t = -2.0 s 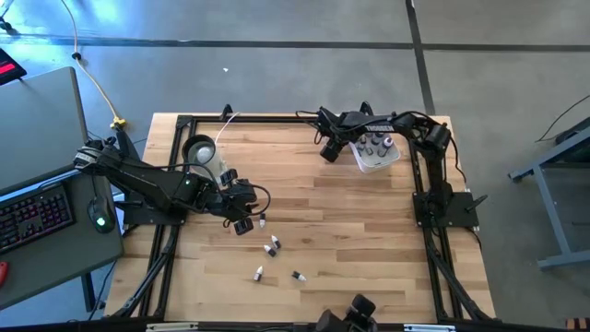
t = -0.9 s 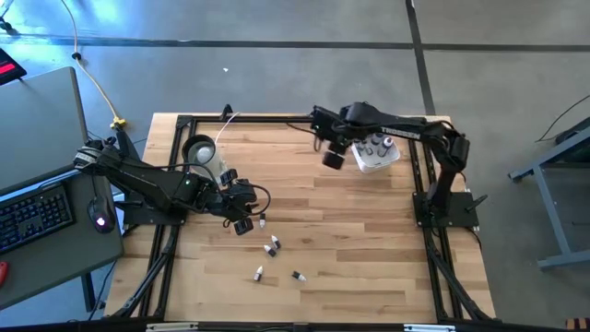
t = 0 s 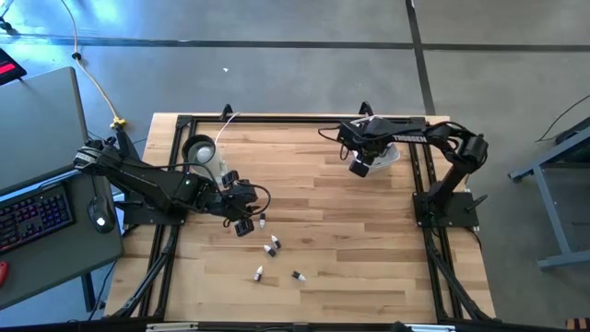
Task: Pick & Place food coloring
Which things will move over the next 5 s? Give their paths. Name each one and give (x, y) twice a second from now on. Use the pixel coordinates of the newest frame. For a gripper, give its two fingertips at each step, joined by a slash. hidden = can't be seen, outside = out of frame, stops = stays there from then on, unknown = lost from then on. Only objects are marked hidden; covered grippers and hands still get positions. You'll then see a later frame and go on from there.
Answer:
small food coloring bottle: (263, 219) (263, 219) hidden hidden hidden hidden hidden hidden hidden (301, 203) (324, 171)
robot's left gripper: (258, 198)/(261, 206) (257, 209)/(259, 217) (254, 216)/(259, 222) (261, 217)/(267, 221) (261, 218)/(267, 223) (275, 217)/(280, 223) (282, 210)/(282, 218) (280, 207)/(280, 215) (281, 208)/(282, 215) (290, 210)/(291, 213) (321, 169)/(323, 173)
robot's right gripper: (368, 156)/(371, 153) (356, 148)/(360, 143) (328, 179)/(330, 173) (322, 188)/(323, 182) (322, 187)/(324, 182) (323, 188)/(324, 182) (323, 188)/(325, 182) (323, 188)/(325, 182) (339, 187)/(340, 182) (367, 181)/(370, 176) (382, 193)/(386, 189)

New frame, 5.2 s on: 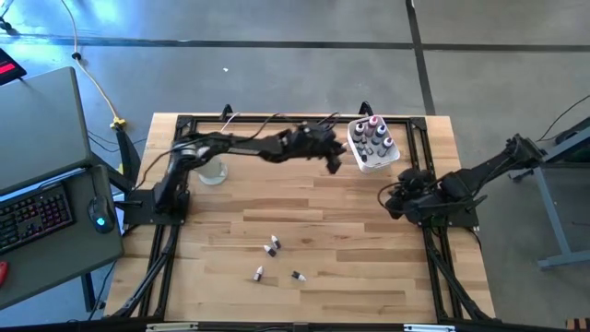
small food coloring bottle: (343, 146) hidden hidden hidden (364, 158) stops
robot's left gripper: (343, 146)/(345, 150) (367, 143)/(370, 146) (365, 145)/(369, 151) (358, 151)/(361, 159) (312, 166)/(314, 177) (272, 201)/(275, 212) (266, 218)/(268, 229) (265, 218)/(267, 230) (260, 233)/(261, 245) stops
robot's right gripper: (390, 191)/(394, 187) (389, 189)/(394, 185) (389, 187)/(393, 183) (387, 188)/(392, 184) (372, 189)/(376, 185) (350, 192)/(353, 187) (306, 250)/(306, 243) (292, 274)/(294, 267) (296, 274)/(298, 268) (299, 270)/(299, 266) (316, 214)/(317, 211)

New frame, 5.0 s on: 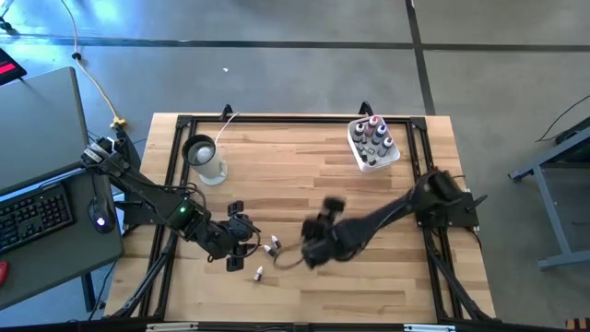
robot's left gripper: (261, 232)/(261, 245) (260, 232)/(261, 245) (260, 233)/(261, 245) (260, 233)/(261, 245) (244, 235)/(247, 247) (242, 235)/(246, 246) (245, 239)/(250, 250) (248, 239)/(252, 250) (254, 242)/(258, 253) (258, 245)/(263, 255) (261, 250)/(266, 260)
robot's right gripper: (312, 223)/(313, 220) (364, 145)/(366, 143) (374, 153)/(376, 150) (359, 145)/(363, 140) (296, 203)/(298, 197) (282, 226)/(283, 221) (273, 229)/(273, 223) (278, 247)/(278, 240) (275, 246)/(276, 234) (276, 247)/(277, 236) (282, 250)/(282, 240)

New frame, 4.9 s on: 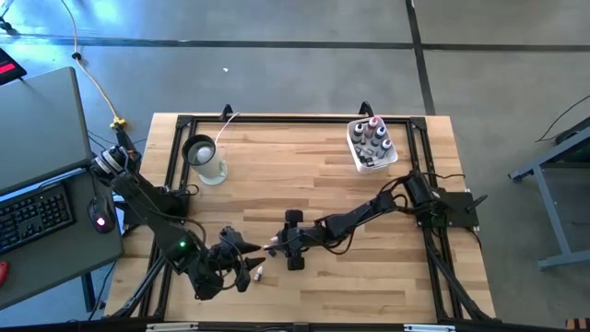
small food coloring bottle: (276, 242) (277, 243) hidden hidden hidden hidden hidden (366, 155) stops
robot's right gripper: (282, 249)/(282, 238) (282, 249)/(281, 244) (307, 215)/(307, 211) (370, 146)/(373, 142) (366, 151)/(369, 148) (367, 153)/(371, 149) (331, 170)/(333, 165) (308, 248)/(305, 241) (279, 253)/(279, 246) (270, 250)/(271, 243) (270, 252)/(271, 245)

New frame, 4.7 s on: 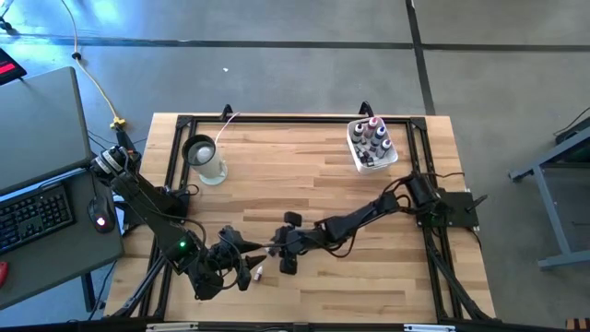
small food coloring bottle: (269, 250) (269, 250) (269, 250) (270, 250) (271, 250) hidden hidden hidden (364, 157) stops
robot's left gripper: (262, 247)/(267, 257) (262, 247)/(267, 257) (262, 247)/(267, 257) (263, 248)/(267, 258) (263, 250)/(267, 260) (263, 251)/(267, 261) (263, 249)/(267, 260) (263, 249)/(268, 259) (263, 250)/(268, 259) (268, 272)/(272, 280) (261, 271)/(269, 277)
robot's right gripper: (269, 249)/(270, 242) (272, 248)/(273, 241) (270, 254)/(271, 247) (272, 255)/(272, 248) (276, 252)/(276, 248) (329, 188)/(331, 184) (360, 159)/(362, 156) (365, 149)/(369, 146) (335, 172)/(337, 166) (332, 209)/(332, 202) (337, 220)/(336, 213)

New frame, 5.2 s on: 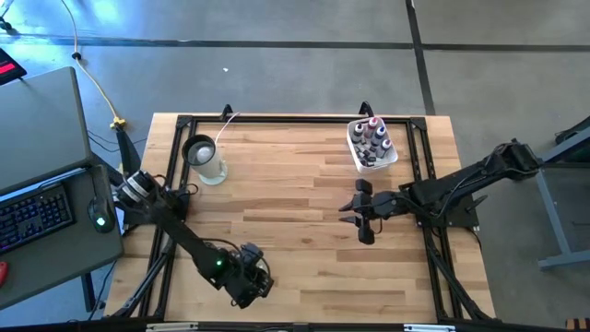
robot's left gripper: (260, 271)/(268, 277) (259, 270)/(267, 276) (257, 272)/(265, 279) (262, 271)/(269, 278) (259, 273)/(266, 281) (259, 274)/(262, 278) (287, 255)/(289, 257) (349, 171)/(351, 174) (361, 137)/(363, 139) (366, 141)/(368, 143) (368, 147)/(373, 154)
robot's right gripper: (339, 219)/(339, 212) (339, 220)/(339, 212) (339, 220)/(339, 212) (339, 220)/(339, 212) (340, 222)/(340, 215) (340, 222)/(339, 215) (366, 223)/(364, 217) (388, 192)/(387, 185) (388, 180)/(389, 173) stops

